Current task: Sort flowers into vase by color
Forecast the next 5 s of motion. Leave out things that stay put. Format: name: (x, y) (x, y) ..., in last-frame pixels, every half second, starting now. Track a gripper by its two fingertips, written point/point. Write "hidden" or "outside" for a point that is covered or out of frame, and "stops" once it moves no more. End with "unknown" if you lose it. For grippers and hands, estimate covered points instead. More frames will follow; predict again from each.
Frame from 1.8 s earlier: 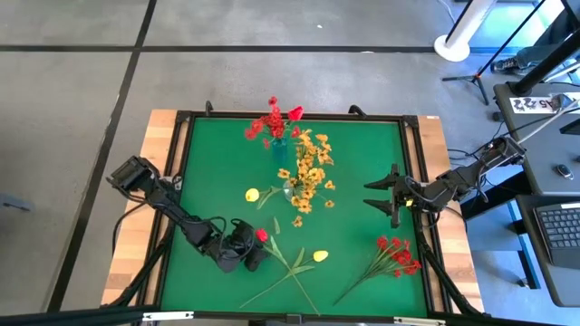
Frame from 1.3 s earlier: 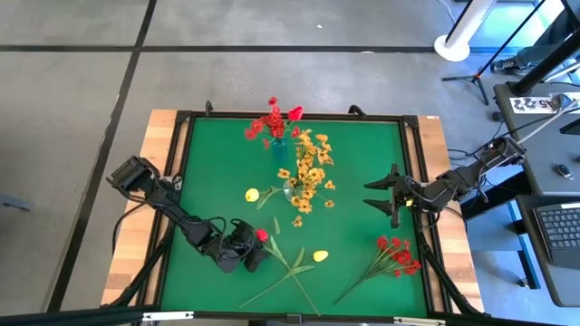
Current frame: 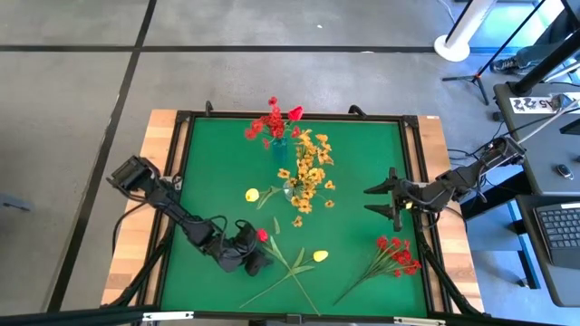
robot's left gripper: (265, 254)/(272, 262) (268, 248)/(275, 256) (269, 247)/(276, 255) (270, 243)/(278, 250) (272, 238)/(280, 244) (274, 237)/(279, 241) (274, 243)/(275, 243) (273, 238)/(274, 238) (282, 251)/(283, 252) (277, 247)/(284, 250) (274, 257)/(282, 256)

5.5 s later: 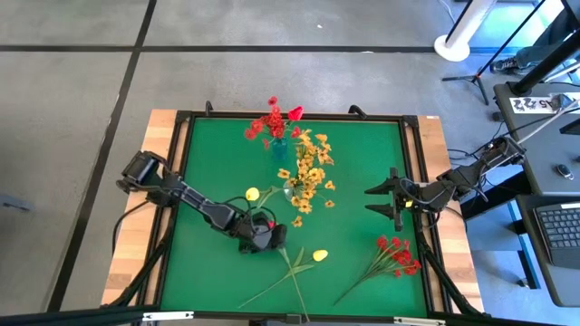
red tulip: (285, 262) (285, 262) (286, 261) (289, 263) (269, 244) (244, 204) (227, 142) (241, 127) (253, 135) (256, 128) (258, 129)
robot's left gripper: (273, 250)/(282, 247) (273, 243)/(282, 241) (279, 241)/(281, 240) (287, 246)/(287, 246) (263, 241)/(263, 241) (241, 201)/(241, 201) (227, 138)/(227, 138) (241, 124)/(241, 124) (252, 131)/(252, 131) (255, 122)/(255, 122) (257, 123)/(257, 123)
robot's right gripper: (366, 206)/(365, 193) (366, 207)/(365, 193) (366, 206)/(365, 193) (366, 206)/(365, 193) (366, 206)/(365, 193) (366, 205)/(365, 192) (365, 197)/(366, 183) (366, 182)/(371, 170) (367, 178)/(372, 167) stops

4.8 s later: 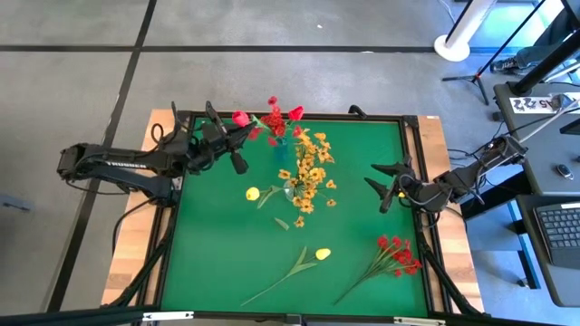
red tulip: (256, 129) (260, 129) (263, 130) (271, 131) (273, 131) (271, 130) (272, 131) (272, 132) (270, 133) stops
robot's left gripper: (255, 122)/(255, 122) (261, 124)/(261, 124) (265, 126)/(265, 126) (273, 128)/(273, 128) (275, 128)/(275, 128) (273, 128)/(273, 128) (274, 125)/(274, 125) (275, 127)/(277, 132) (271, 118)/(278, 131) (271, 112)/(280, 128) (264, 100)/(276, 115)

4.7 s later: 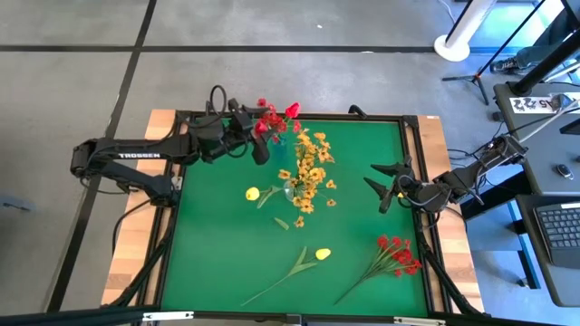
yellow tulip: (294, 272) (294, 272) (294, 272) (294, 272) (294, 272) (294, 272) (293, 269) (292, 264) (284, 256) (285, 261) (295, 270)
robot's left gripper: (271, 109)/(280, 125) (253, 97)/(267, 111) (234, 151)/(239, 164) (254, 229)/(254, 244) (276, 271)/(277, 284) (289, 259)/(292, 271) (287, 265)/(291, 277) (288, 260)/(290, 267) (285, 259)/(286, 259) (270, 253)/(270, 253) (297, 282)/(297, 282)

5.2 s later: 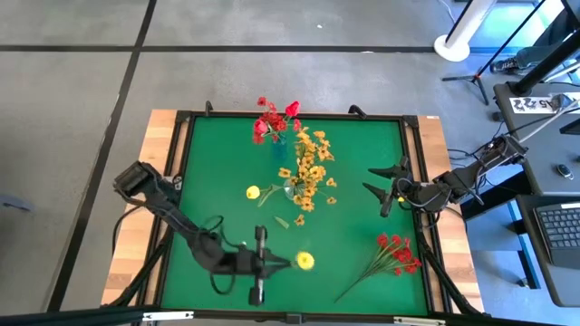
yellow tulip: (294, 264) (289, 209) (251, 230) (234, 209) (234, 174) (247, 158) (269, 156) (282, 158) (281, 158) (275, 167) (278, 172)
robot's left gripper: (292, 264)/(292, 264) (294, 214)/(294, 214) (276, 223)/(276, 223) (241, 219)/(241, 219) (229, 173)/(229, 173) (254, 163)/(254, 163) (278, 163)/(278, 163) (285, 164)/(285, 164) (287, 165)/(287, 166) (282, 171)/(282, 171) (285, 176)/(285, 176)
robot's right gripper: (363, 184)/(368, 171) (363, 184)/(368, 171) (363, 184)/(368, 171) (363, 184)/(368, 172) (363, 186)/(368, 173) (359, 190)/(363, 177) (351, 196)/(356, 183) (347, 202)/(351, 189) (347, 202)/(351, 189) (350, 203)/(351, 187) (306, 191)/(307, 173)

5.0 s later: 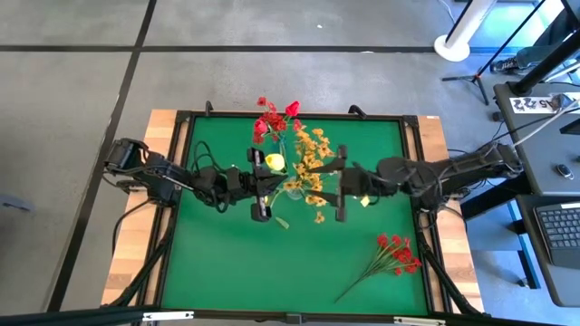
yellow tulip: (278, 172) (276, 175) (279, 178) (287, 182) (289, 182) (289, 176) (317, 162) (345, 156) (351, 157) (345, 159) (319, 164)
robot's left gripper: (285, 176)/(285, 176) (284, 178)/(284, 178) (294, 183)/(294, 183) (294, 182)/(294, 182) (294, 182)/(294, 182) (293, 183)/(293, 183) (262, 180)/(264, 183) (248, 190)/(250, 193) (253, 190)/(254, 192) (273, 184)/(275, 186) (287, 182)/(288, 184)
robot's right gripper: (306, 191)/(307, 173) (292, 187)/(291, 170) (288, 189)/(287, 179) (293, 190)/(292, 186) (294, 193)/(292, 183) (293, 188)/(293, 187) (322, 168)/(322, 168) (347, 167)/(347, 167) (354, 166)/(354, 166) (341, 172)/(341, 172) (314, 176)/(314, 176)

